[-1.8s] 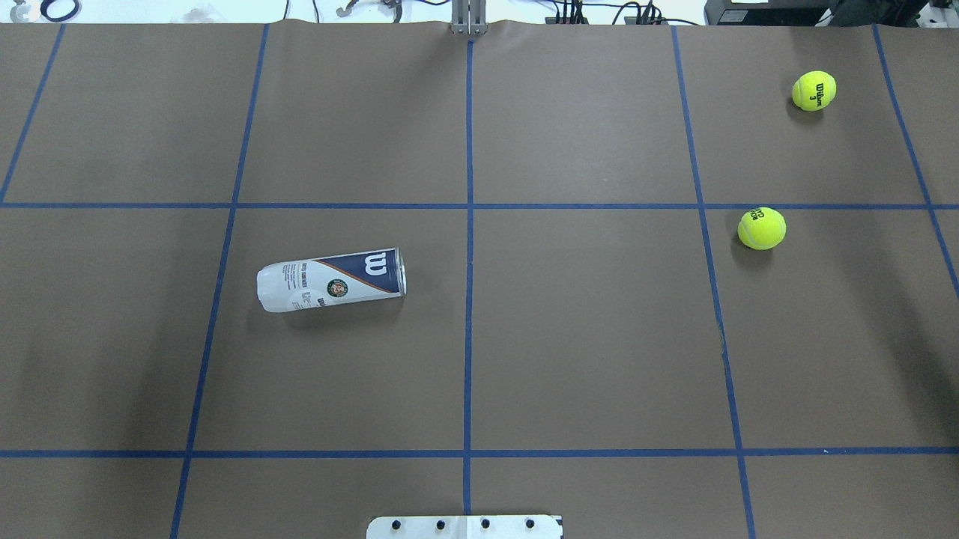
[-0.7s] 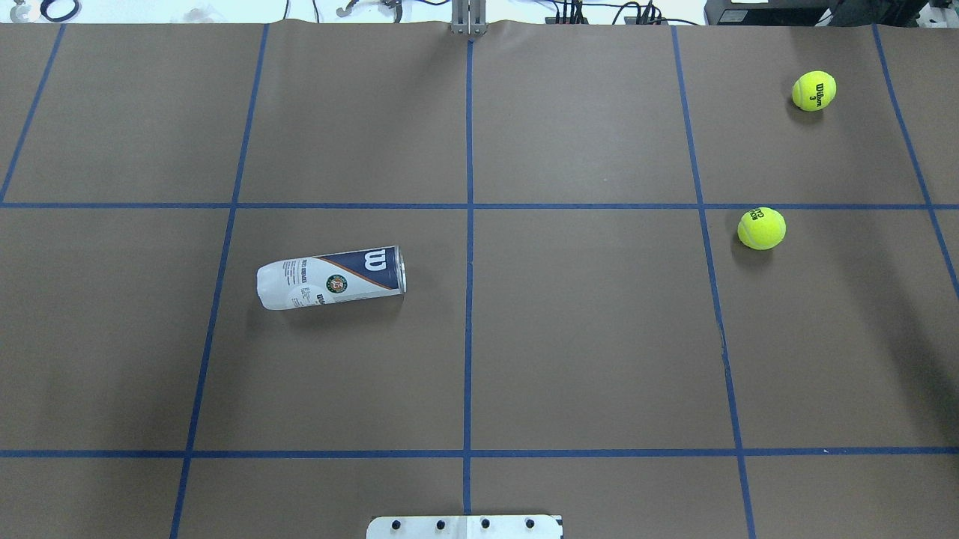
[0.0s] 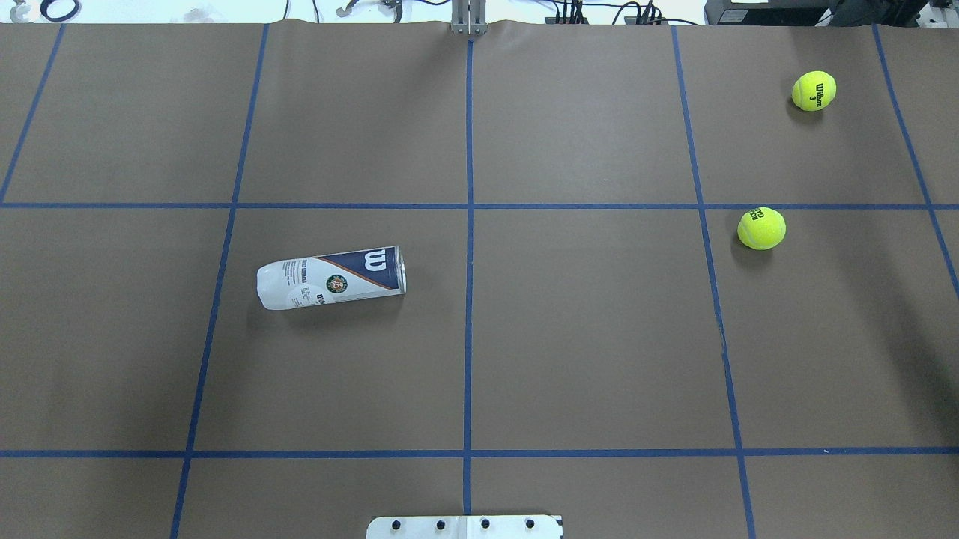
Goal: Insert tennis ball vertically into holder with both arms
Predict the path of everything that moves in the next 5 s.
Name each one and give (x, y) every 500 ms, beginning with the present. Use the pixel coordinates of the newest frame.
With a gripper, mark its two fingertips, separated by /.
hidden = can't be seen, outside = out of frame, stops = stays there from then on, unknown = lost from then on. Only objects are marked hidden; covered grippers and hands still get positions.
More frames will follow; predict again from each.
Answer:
robot's left gripper: outside outside outside (27, 191)/(65, 214) (193, 166)/(227, 204) (283, 174)/(318, 217) (353, 193)/(382, 240) (375, 216)/(393, 266) (388, 233)/(400, 284) (394, 240)/(403, 291) (393, 247)/(399, 297)

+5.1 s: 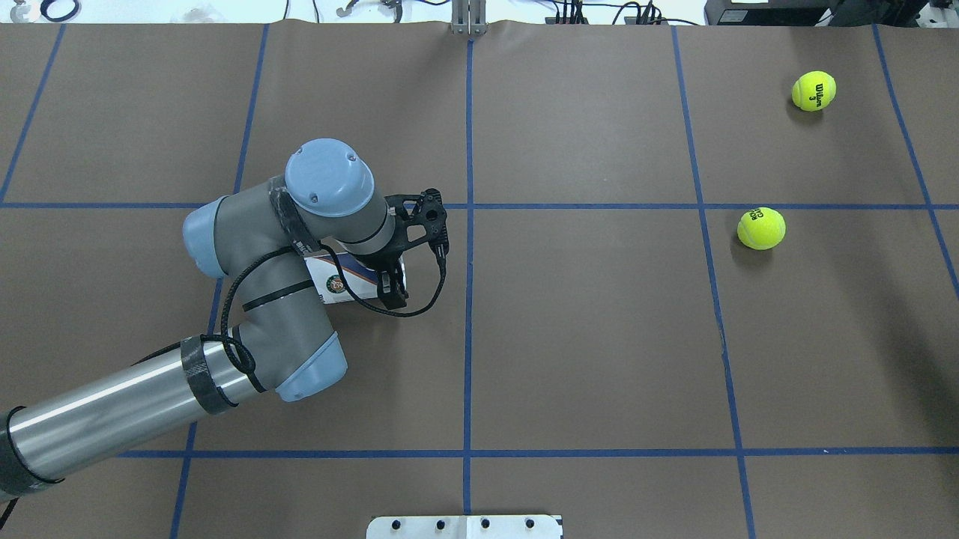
tennis ball can: (331, 279) (333, 281) (334, 276) (359, 260) (396, 244) (470, 216) (499, 218) (486, 217) (479, 227) (473, 238) (470, 243)
robot's left gripper: (393, 248)/(398, 299) (393, 253)/(396, 302) (397, 248)/(400, 293) (417, 226)/(421, 271) (462, 171)/(483, 219) (495, 135)/(531, 176) (487, 156)/(528, 189) (462, 160)/(502, 193) (452, 176)/(490, 211) (453, 188)/(491, 223) (455, 192)/(493, 226)
robot's right gripper: outside outside outside outside outside (920, 214)/outside (896, 211)/(943, 198) (882, 206)/(929, 194) (878, 203)/(923, 189) (865, 210)/(911, 196) (795, 217)/(847, 208)

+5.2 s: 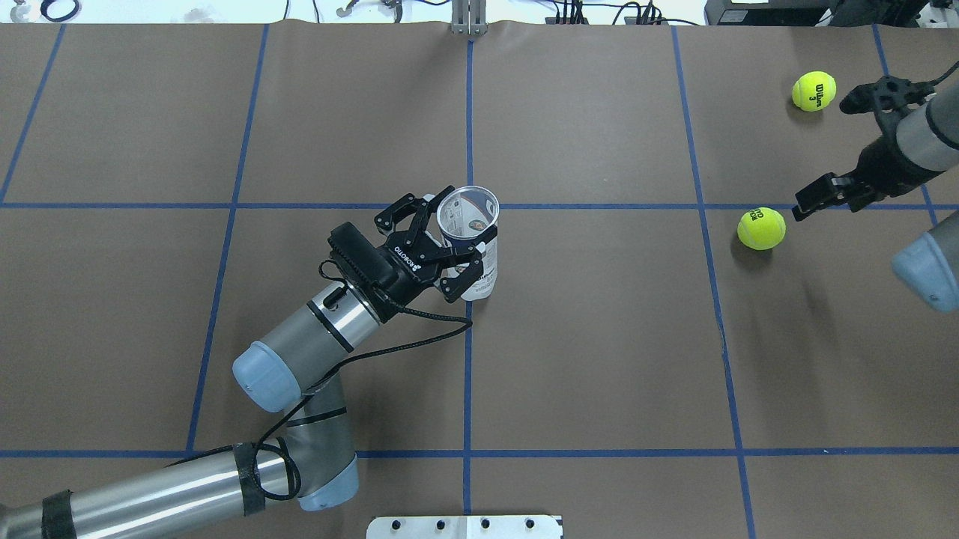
yellow tennis ball: (761, 228) (761, 228) (761, 228) (761, 228) (720, 205) (664, 185) (576, 175) (495, 167) (482, 187) (470, 204) (469, 209)
robot's right gripper: (764, 222)/(817, 213) (742, 228)/(794, 217) (736, 234)/(785, 223) (739, 238)/(775, 229) (721, 225)/(758, 218) (639, 183)/(679, 189) (528, 149)/(570, 171) (467, 159)/(511, 185) (448, 186)/(493, 210) (445, 194)/(489, 218) (444, 194)/(489, 217)

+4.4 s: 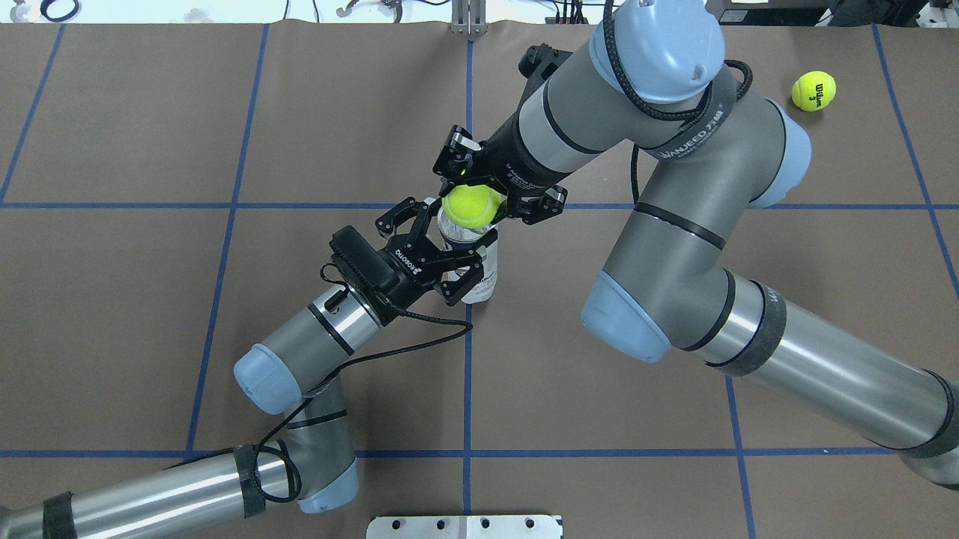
yellow tennis ball: (470, 204) (469, 208) (468, 213) (468, 213) (468, 241) (469, 269) stops
robot's right gripper: (445, 193)/(490, 217) (444, 194)/(489, 218) (441, 190)/(494, 218) (439, 189)/(494, 218) (440, 189)/(495, 217) (452, 188)/(508, 217) (560, 166)/(614, 192) (695, 130)/(748, 143) (782, 99)/(833, 101) (795, 93)/(848, 90) (782, 102)/(836, 101)

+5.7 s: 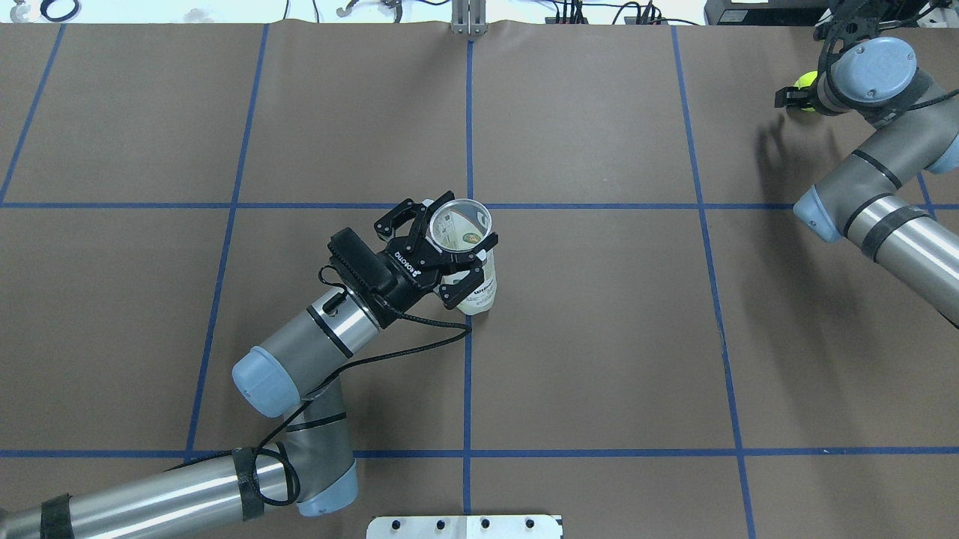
yellow tennis ball: (814, 91) (813, 91) (811, 91) (808, 87) (789, 79) (705, 119) (625, 156) (547, 189) (495, 210) (472, 217) (460, 216)
robot's right gripper: (794, 100)/(849, 98) (793, 95)/(847, 94) (790, 90)/(839, 91) (791, 83)/(828, 84) (761, 65)/(800, 70) (693, 85)/(735, 103) (600, 142)/(640, 172) (521, 171)/(562, 204) (471, 194)/(514, 227) (451, 197)/(494, 228) (442, 196)/(485, 226)

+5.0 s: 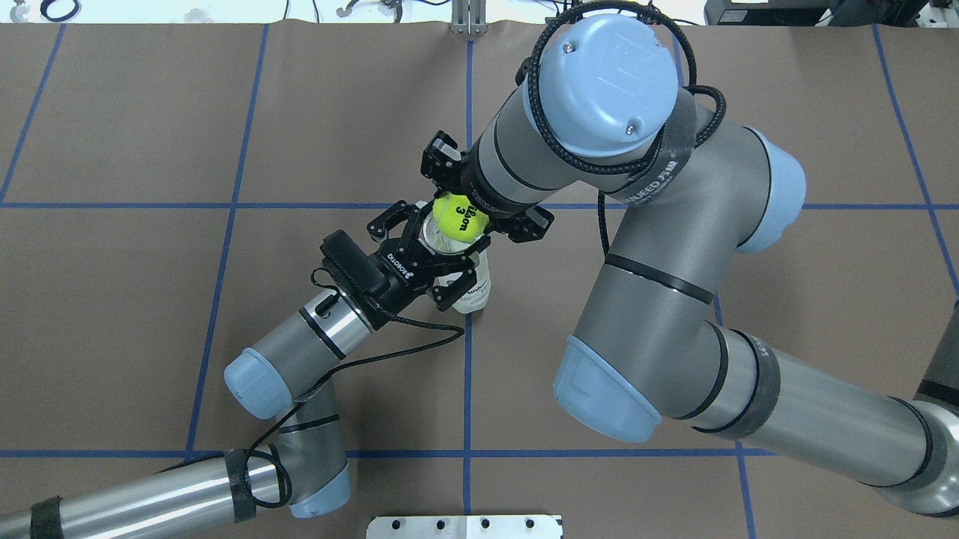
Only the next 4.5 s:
yellow tennis ball: (460, 216) (457, 219) (454, 223) (457, 236) (462, 257) stops
robot's left gripper: (448, 199)/(487, 236) (448, 199)/(487, 235) (449, 198)/(488, 235) (447, 199)/(487, 236) (447, 197)/(489, 236) (446, 191)/(492, 234) (429, 199)/(476, 246) (348, 199)/(391, 244) (245, 158)/(294, 186) (155, 112)/(215, 134)
robot's right gripper: (442, 195)/(485, 226) (440, 199)/(482, 229) (432, 186)/(493, 228) (431, 183)/(493, 227) (445, 174)/(506, 219) (460, 171)/(521, 216) (520, 140)/(581, 186) (585, 125)/(646, 166) (649, 130)/(713, 158) (693, 122)/(758, 141)

